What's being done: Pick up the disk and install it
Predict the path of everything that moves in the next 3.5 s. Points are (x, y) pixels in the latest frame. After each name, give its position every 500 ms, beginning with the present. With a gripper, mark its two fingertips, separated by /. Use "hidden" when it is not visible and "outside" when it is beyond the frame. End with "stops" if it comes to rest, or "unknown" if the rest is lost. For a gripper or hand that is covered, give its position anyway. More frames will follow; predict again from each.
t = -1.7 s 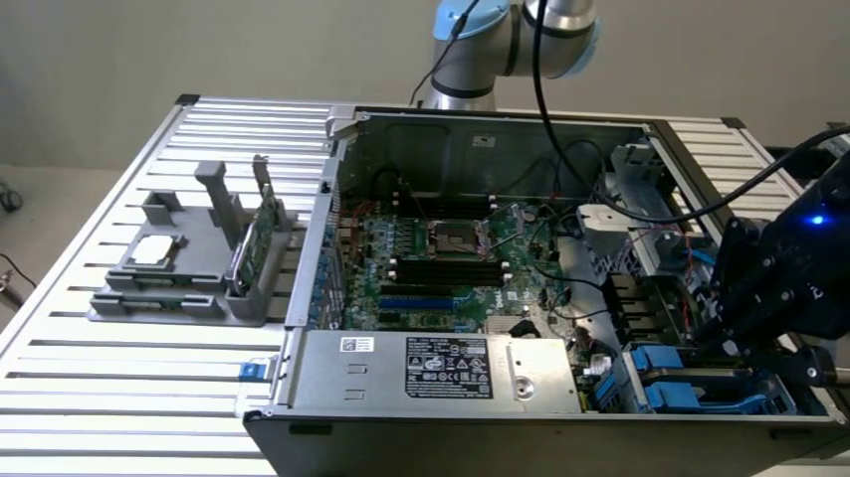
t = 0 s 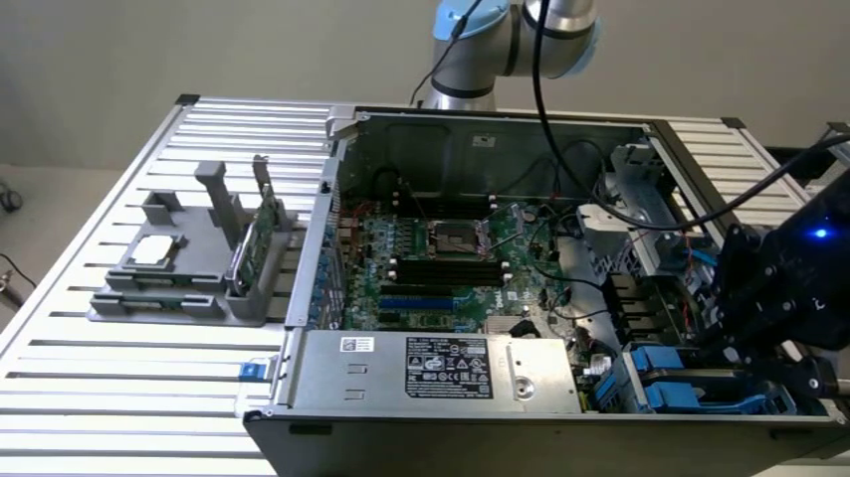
gripper: (714, 365)/(711, 357) (714, 365)/(710, 357) (713, 365)/(710, 357) (712, 366)/(709, 357) (712, 368)/(708, 355) (716, 368)/(708, 349) (716, 363)/(708, 344) (708, 360)/(701, 341)

